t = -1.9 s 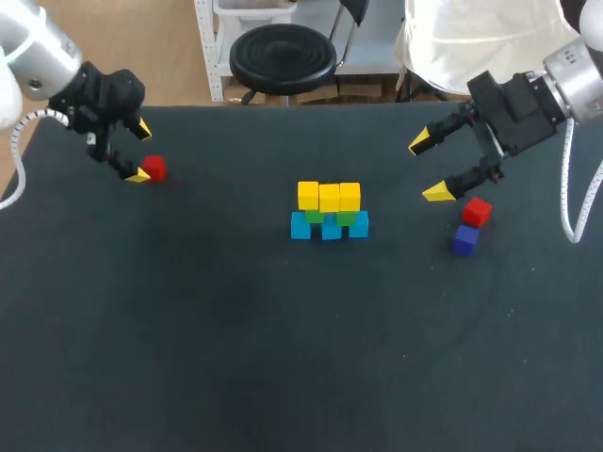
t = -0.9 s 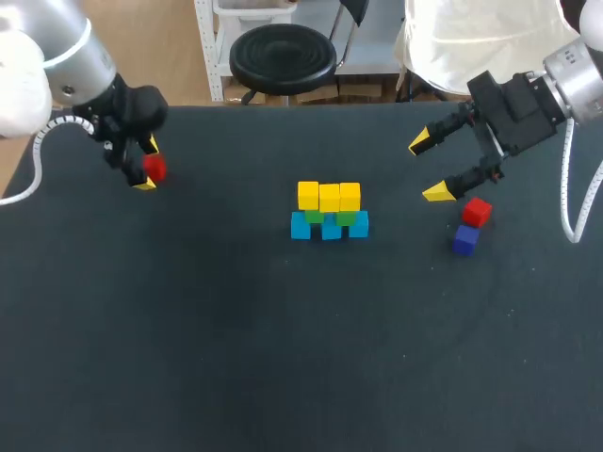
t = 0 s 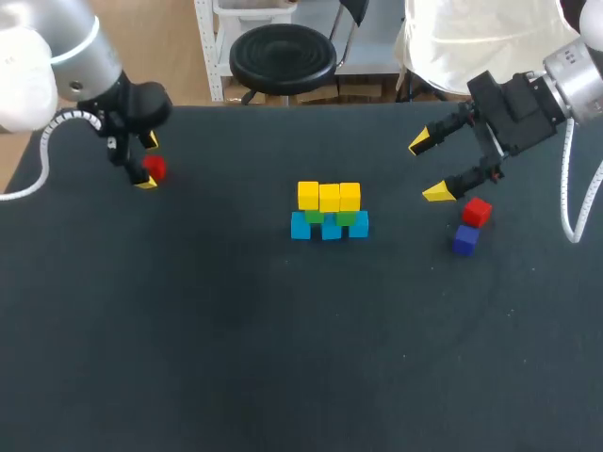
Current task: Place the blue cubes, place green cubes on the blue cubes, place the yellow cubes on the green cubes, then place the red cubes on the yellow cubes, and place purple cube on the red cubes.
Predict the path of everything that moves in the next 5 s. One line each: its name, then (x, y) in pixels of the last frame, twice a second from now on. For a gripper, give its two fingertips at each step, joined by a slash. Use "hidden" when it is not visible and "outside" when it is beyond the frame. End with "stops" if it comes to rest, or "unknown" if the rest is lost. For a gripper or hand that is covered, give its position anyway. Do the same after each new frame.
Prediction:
red cube: (154, 169) (154, 169) (156, 170) (158, 171) (165, 173) (181, 176) (203, 176) (206, 197) (213, 193) (222, 180) (244, 172)
robot's left gripper: (152, 148)/(150, 183) (156, 141)/(152, 178) (153, 150)/(149, 183) (152, 165)/(150, 177) (163, 154)/(163, 166) (174, 166)/(171, 180) (198, 167)/(194, 183) (198, 191)/(195, 207) (219, 172)/(217, 189) (222, 166)/(219, 183) (237, 169)/(233, 185)

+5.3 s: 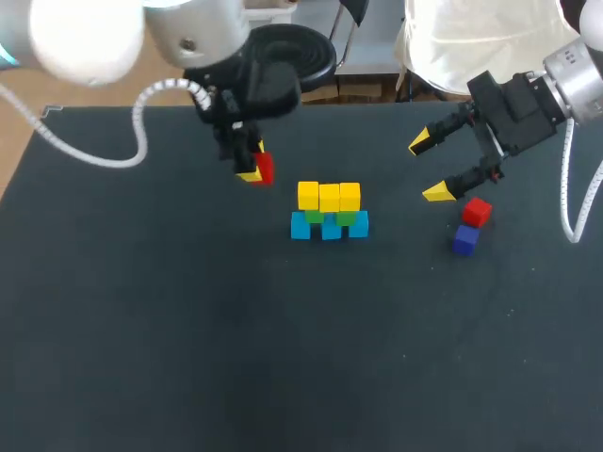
red cube: (261, 169) (284, 157) (282, 157) (293, 164) (305, 169) (314, 173) (317, 176) (318, 180) stops
robot's left gripper: (257, 160)/(255, 175) (280, 149)/(278, 163) (279, 149)/(277, 162) (289, 147)/(287, 161) (297, 161)/(295, 173) (312, 167)/(311, 179) (313, 170)/(311, 182) (314, 171)/(313, 183) (313, 172)/(312, 183) (314, 176)/(313, 187) (317, 178)/(316, 189)

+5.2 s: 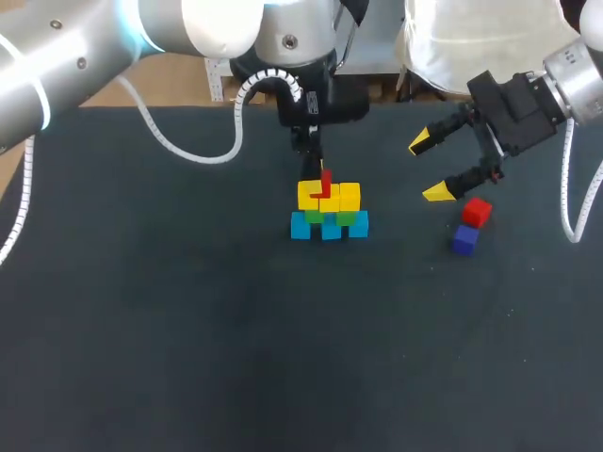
robot's left gripper: (317, 178)/(316, 190) (319, 178)/(317, 189) (317, 175)/(316, 186) (318, 175)/(317, 186) (317, 175)/(317, 187) (319, 160)/(318, 188) (306, 131)/(300, 165) (279, 122)/(276, 158) (238, 123)/(239, 158) (212, 130)/(213, 162) (208, 133)/(210, 166)

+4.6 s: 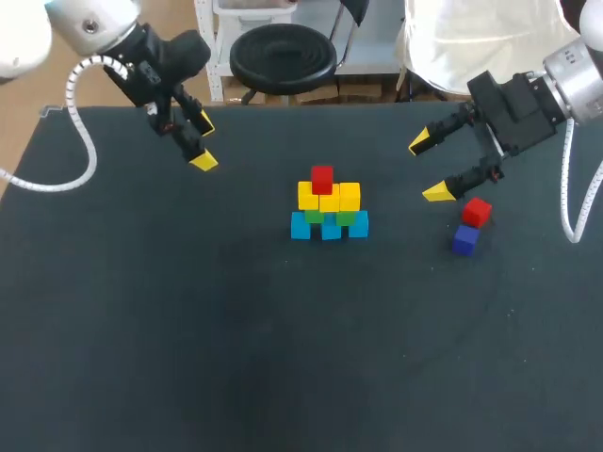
robot's left gripper: (208, 132)/(210, 164) (219, 123)/(219, 157) (228, 103)/(214, 141) stops
robot's right gripper: (426, 194)/(413, 152) (426, 194)/(413, 152) (426, 194)/(413, 152) (426, 194)/(414, 152) (470, 185)/(447, 140) (505, 186)/(479, 144) (508, 191)/(477, 148) (504, 205)/(460, 172) (504, 211)/(458, 185) (508, 221)/(465, 196) (500, 224)/(462, 193)

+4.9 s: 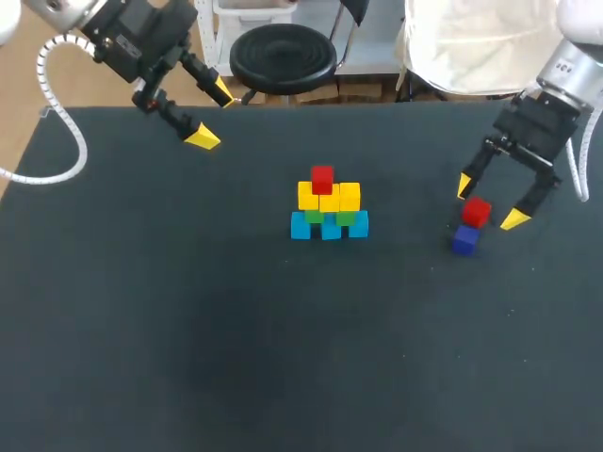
red cube: (477, 212) (477, 212) (477, 212) (477, 212) (475, 211) (473, 204) (476, 190) (480, 203) (479, 208) stops
robot's right gripper: (501, 227)/(462, 198) (497, 228)/(463, 194) (492, 227)/(472, 198) (494, 227)/(468, 190) (484, 217)/(470, 197) (481, 205)/(472, 191) (481, 188)/(477, 176) (484, 204)/(480, 192) (482, 206)/(478, 194) (485, 213)/(482, 199) (492, 226)/(484, 189)

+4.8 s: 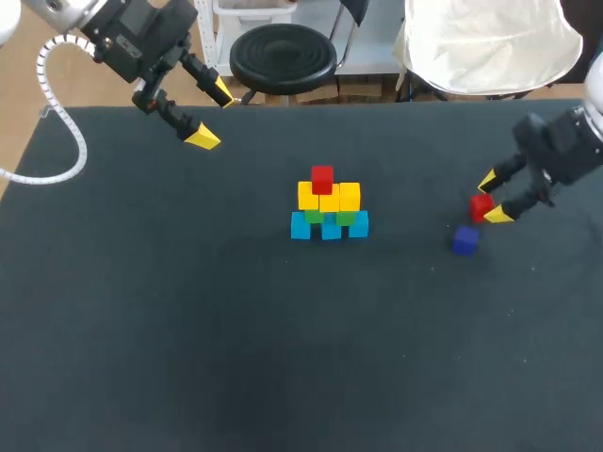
red cube: (481, 208) (481, 208) (481, 209) (481, 208) (480, 203) (472, 182) (453, 158) (446, 154) (442, 153) (434, 152) (412, 160)
robot's right gripper: (488, 217)/(484, 192) (495, 227)/(484, 186) (491, 221)/(478, 182) (487, 211)/(481, 193) (485, 207)/(480, 194) (480, 185)/(475, 172) (457, 159)/(453, 146) (451, 157)/(446, 143) (451, 157)/(446, 144) (441, 151)/(439, 138) (408, 165)/(408, 152)

